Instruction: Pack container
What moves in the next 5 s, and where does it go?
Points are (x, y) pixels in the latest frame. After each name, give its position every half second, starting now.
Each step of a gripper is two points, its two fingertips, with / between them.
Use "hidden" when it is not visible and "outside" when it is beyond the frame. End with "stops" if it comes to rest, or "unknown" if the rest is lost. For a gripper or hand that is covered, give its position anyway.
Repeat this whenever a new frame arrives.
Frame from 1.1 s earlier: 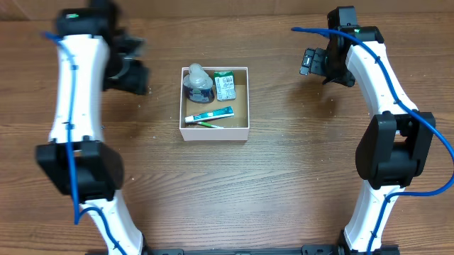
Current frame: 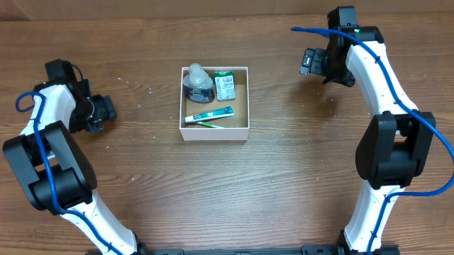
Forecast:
blue razor: (94, 118) (104, 102) (137, 54) (212, 78) (218, 112) (216, 122) stops
robot's left gripper: (88, 125)/(114, 115) (99, 118)/(100, 118) (124, 65)/(125, 65) (217, 79)/(217, 81) (205, 94)/(216, 120) (236, 73)/(252, 105) (236, 75)/(257, 105) (206, 12)/(241, 43) (137, 32)/(182, 58) (124, 115)/(167, 130) (129, 137)/(170, 149)

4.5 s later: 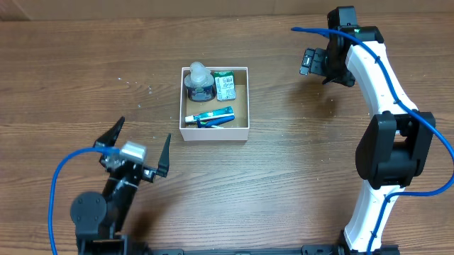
robot's left gripper: (124, 118)/(168, 132) (130, 138)/(170, 149) (132, 146)/(170, 154) stops
robot's right gripper: (306, 71)/(337, 79) (306, 71)/(337, 79) (306, 71)/(337, 79) (306, 71)/(337, 79) (306, 71)/(337, 79) (302, 60)/(334, 68) (333, 42)/(378, 45) (329, 128)/(368, 127) (323, 143)/(360, 140) (329, 141)/(367, 142) (327, 142)/(365, 141)

